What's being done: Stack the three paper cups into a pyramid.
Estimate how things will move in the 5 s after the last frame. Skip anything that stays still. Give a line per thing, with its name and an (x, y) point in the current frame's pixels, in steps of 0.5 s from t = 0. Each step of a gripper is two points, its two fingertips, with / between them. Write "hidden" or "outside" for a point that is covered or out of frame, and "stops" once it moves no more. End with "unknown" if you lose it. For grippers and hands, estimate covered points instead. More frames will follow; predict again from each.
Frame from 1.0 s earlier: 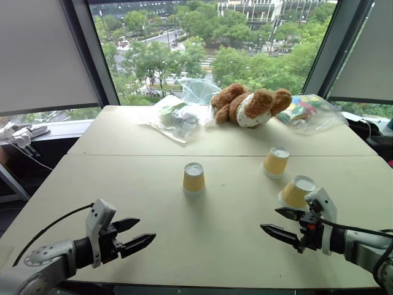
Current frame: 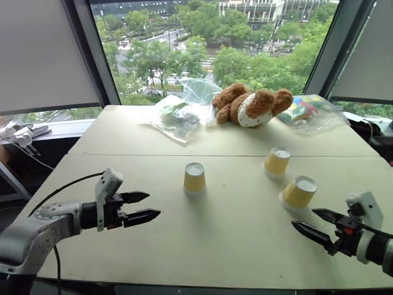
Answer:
yellow paper cup: (298, 193) (294, 191) (292, 189) (265, 186) (246, 183) (247, 183) (242, 182) (240, 181) (239, 180) (237, 180) (236, 181)
yellow paper cup: (277, 163) (272, 161) (271, 161) (268, 160) (269, 160) (270, 160) (264, 158) (264, 162) (266, 170) (263, 176) (262, 180)
yellow paper cup: (195, 179) (191, 179) (190, 179) (188, 179) (189, 179) (190, 179) (185, 179) stops
left gripper: (161, 211)/(150, 195) (174, 211)/(163, 194) (177, 217)/(164, 200) (176, 222)/(164, 205) (174, 227)/(161, 210) (171, 225)/(158, 208) stops
right gripper: (291, 221)/(312, 210) (295, 205)/(317, 197) (288, 189)/(310, 184) (258, 178)/(278, 171) (236, 180)/(255, 167) (253, 164)/(273, 152) (260, 151)/(281, 145) (260, 152)/(280, 147) (259, 162)/(279, 155) (254, 170)/(275, 162) (249, 177)/(272, 167)

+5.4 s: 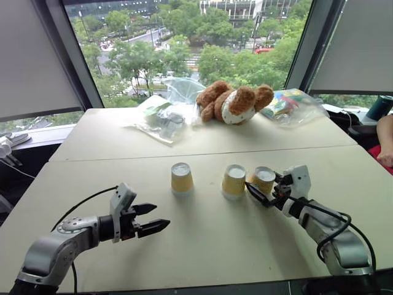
yellow paper cup: (261, 184) (267, 188) stops
yellow paper cup: (182, 179) (187, 179) (188, 179) (187, 178) (199, 145) (250, 152) (264, 162) (266, 165) (266, 160) (263, 162) (262, 163)
left gripper: (171, 221)/(157, 206) (172, 192)/(158, 177) (190, 182)/(177, 164) (196, 173)/(186, 161) (210, 138)/(199, 125) (265, 146)/(255, 130) (282, 159)/(272, 142) (284, 163)/(274, 145) (286, 160)/(275, 140) (285, 166)/(273, 140) (266, 157)/(256, 135)
right gripper: (244, 182)/(270, 170) (269, 186)/(292, 171) (256, 200)/(274, 180) (250, 205)/(267, 184) (266, 199)/(284, 181) (272, 202)/(292, 184) (273, 207)/(294, 190) (274, 206)/(296, 190) (273, 205)/(296, 190) stops

